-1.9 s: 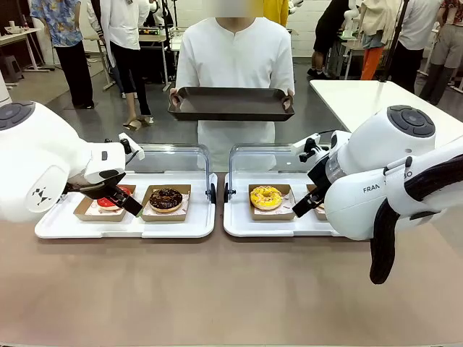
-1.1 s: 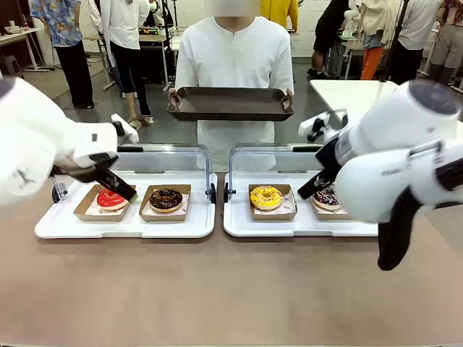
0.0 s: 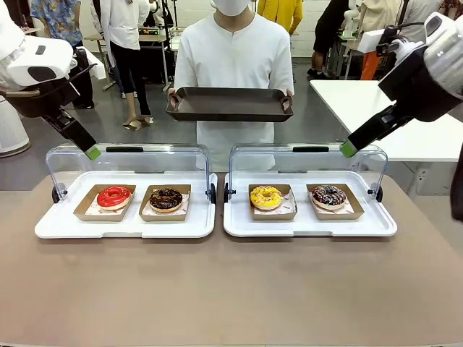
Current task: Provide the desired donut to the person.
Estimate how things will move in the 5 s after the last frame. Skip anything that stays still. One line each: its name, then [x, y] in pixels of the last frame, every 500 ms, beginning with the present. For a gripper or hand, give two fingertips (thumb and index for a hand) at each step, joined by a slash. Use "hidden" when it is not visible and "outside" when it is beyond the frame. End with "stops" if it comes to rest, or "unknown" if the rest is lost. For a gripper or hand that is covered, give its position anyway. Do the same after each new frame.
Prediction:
hand on the left: [172, 90]/[174, 104] [172, 91]/[174, 104] [171, 92]/[173, 105] [171, 92]/[173, 105] [169, 88]/[169, 103] [153, 61]/[139, 60] [154, 65]/[137, 72] [174, 120]/[164, 135] [170, 116]/[164, 136] [167, 114]/[164, 136] [167, 112]/[167, 135]
robot's left gripper: [95, 155]/[73, 137] [66, 130]/[73, 121] [45, 118]/[63, 116] [35, 111]/[50, 110] [27, 116]/[42, 115] [12, 130]/[28, 128] [10, 134]/[27, 131] [10, 134]/[27, 131] [10, 134]/[27, 131] [10, 134]/[27, 131] [26, 141]/[43, 135]
robot's right gripper: [371, 137]/[344, 151] [400, 106]/[418, 105] [419, 104]/[445, 95] [422, 111]/[438, 103] [429, 120]/[446, 112] stops

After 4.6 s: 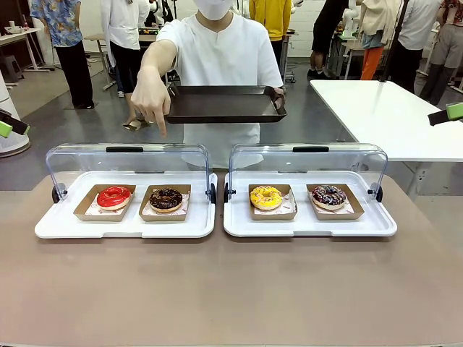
hand on the left: [166, 114]/[164, 136] [167, 112]/[167, 135] [172, 113]/[171, 136] [176, 115]/[173, 137] [177, 116]/[173, 138] [178, 117]/[174, 138] [179, 117]/[175, 139] [179, 118]/[176, 139] [178, 120]/[175, 142] stops
robot's left gripper: [10, 134]/[27, 131] [39, 148]/[57, 138] [114, 202]/[128, 182] [129, 223]/[141, 203] [130, 224]/[141, 203] [131, 224]/[143, 203] [140, 230]/[151, 209] [142, 227]/[152, 205] [139, 229]/[150, 207] [138, 232]/[149, 210] [143, 227]/[146, 220]

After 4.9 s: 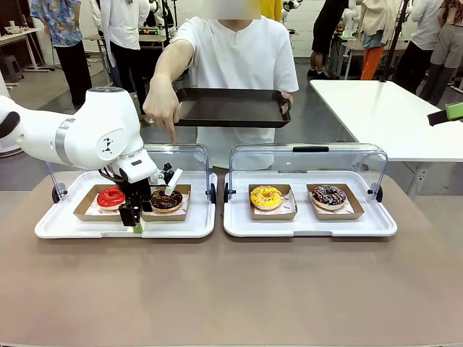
chocolate donut in cardboard box: [166, 202] [164, 204] [164, 207] [165, 207] [158, 177] [153, 132] [164, 111] [165, 113] [164, 112] [164, 112] [169, 112]
black serving tray with handles: [229, 108] [229, 108] [229, 108] [229, 108] [229, 108] [228, 110] [224, 112] [224, 111] [220, 124] [217, 126] [215, 126]
hand on the left: [176, 121]/[174, 143] [176, 121]/[174, 143] [177, 122]/[175, 144] [177, 121]/[175, 143] [177, 104]/[172, 119] [167, 80]/[153, 86] [170, 93]/[167, 108] [169, 93]/[163, 106] [158, 101]/[154, 124] [154, 103]/[150, 126] [151, 103]/[148, 127]
hand on the right: [287, 95]/[284, 110] [287, 95]/[284, 110] [287, 95]/[284, 110] [287, 95]/[284, 110] [287, 95]/[286, 110] [286, 97]/[285, 112] [284, 98]/[283, 114] [284, 96]/[285, 113] [288, 108]/[287, 127] [287, 111]/[285, 129] [284, 111]/[283, 128]
robot's left gripper: [143, 227]/[146, 221] [145, 225]/[145, 223] [145, 224]/[145, 223] [145, 222]/[145, 222] [136, 187]/[136, 187] [127, 128]/[127, 128] [140, 109]/[140, 109] [141, 110]/[141, 110] [141, 110]/[141, 110] [141, 110]/[141, 110] [147, 108]/[148, 108]

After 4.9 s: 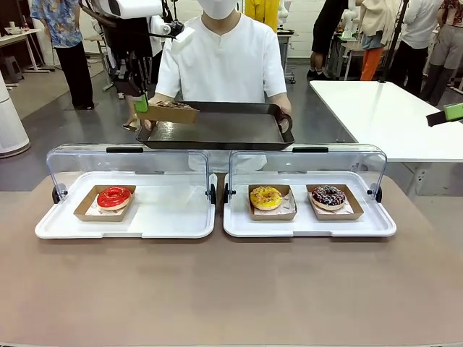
chocolate donut in cardboard box: [167, 112] [176, 114] [176, 119] [177, 119] [177, 118] [175, 117] [173, 117] [177, 111] [188, 111] [191, 111] [193, 111]
black serving tray with handles: [216, 126] [213, 127] [211, 129] [211, 127] [211, 126] [211, 124] [209, 124] [211, 118] [218, 117] [221, 117] [223, 117]
hand on the left: [153, 102]/[148, 127] [144, 109]/[145, 128] [141, 111]/[144, 129] [141, 110]/[144, 128] [141, 108]/[144, 127] [143, 105]/[143, 125] [140, 105]/[141, 126] [146, 100]/[147, 119] [160, 99]/[160, 117] [165, 100]/[165, 117] [167, 100]/[168, 118]
hand on the right: [284, 111]/[284, 128] [283, 111]/[281, 129] [282, 112]/[281, 131] [282, 111]/[281, 129] [281, 110]/[280, 128] [280, 108]/[279, 127] [279, 108]/[278, 127] [279, 103]/[277, 120] stops
robot's left gripper: [144, 109]/[144, 109] [156, 116]/[157, 116] [155, 129]/[161, 115] [154, 126]/[161, 110] [152, 126]/[160, 110] [132, 112]/[146, 97] [62, 119]/[86, 98] [64, 134]/[88, 112] [63, 133]/[87, 111] [68, 124]/[88, 103] [22, 93]/[36, 74]

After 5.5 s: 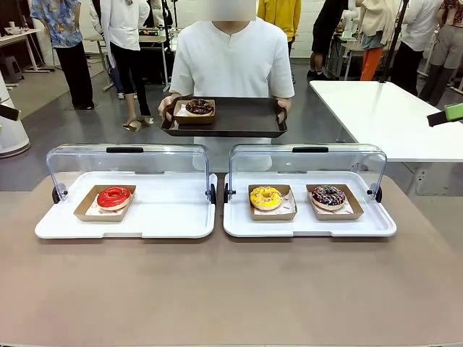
chocolate donut in cardboard box: [195, 111] [195, 111] [198, 111] [197, 109] [193, 108] [189, 109] [186, 109] [187, 109] [189, 108] stops
hand on the left: [169, 100]/[170, 118] [168, 99]/[171, 116] [119, 80]/[109, 89] [99, 98]/[91, 114] [99, 118]/[95, 140] [97, 119]/[94, 142] [95, 117]/[92, 141] [98, 116]/[95, 138] [102, 114]/[98, 136] stops
hand on the right: [283, 103]/[281, 119] [284, 102]/[282, 118] [286, 101]/[284, 117] [285, 99]/[283, 116] [282, 96]/[281, 113] [279, 95]/[278, 112] [277, 96]/[275, 112] [278, 96]/[277, 113] [280, 97]/[278, 113] stops
robot's left gripper: outside/[18, 115] outside/[21, 123] outside/[21, 123] outside/[21, 123] outside/[21, 123] outside/[21, 123] outside/[21, 123] outside/[23, 128] [29, 191]/[57, 170] [55, 222]/[80, 199] [61, 230]/[83, 207]

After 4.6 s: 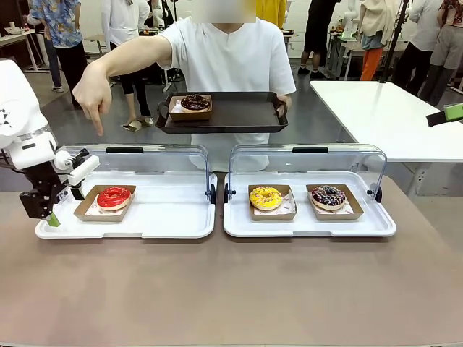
red glazed donut in cardboard box: [106, 202] [106, 202] [106, 202] [106, 202] [106, 202] [106, 202] [107, 202] [108, 201] [75, 186] [56, 153] [57, 135]
hand on the left: [105, 113]/[101, 135] [105, 112]/[101, 135] [107, 111]/[103, 134] [108, 111]/[105, 134] [109, 111]/[106, 134] [109, 112]/[106, 134] [110, 111]/[108, 133] [110, 110]/[107, 131] [125, 99]/[120, 112] [154, 95]/[150, 111] [167, 94]/[164, 115]
robot's left gripper: [56, 224]/[80, 201] [62, 230]/[84, 206] [61, 230]/[84, 207] [69, 229]/[89, 208] [76, 224]/[93, 202] [82, 219]/[85, 215] [84, 217]/[84, 217] [83, 215]/[83, 215] [49, 205]/[50, 204] [1, 153]/[1, 152] [18, 142]/[18, 142]

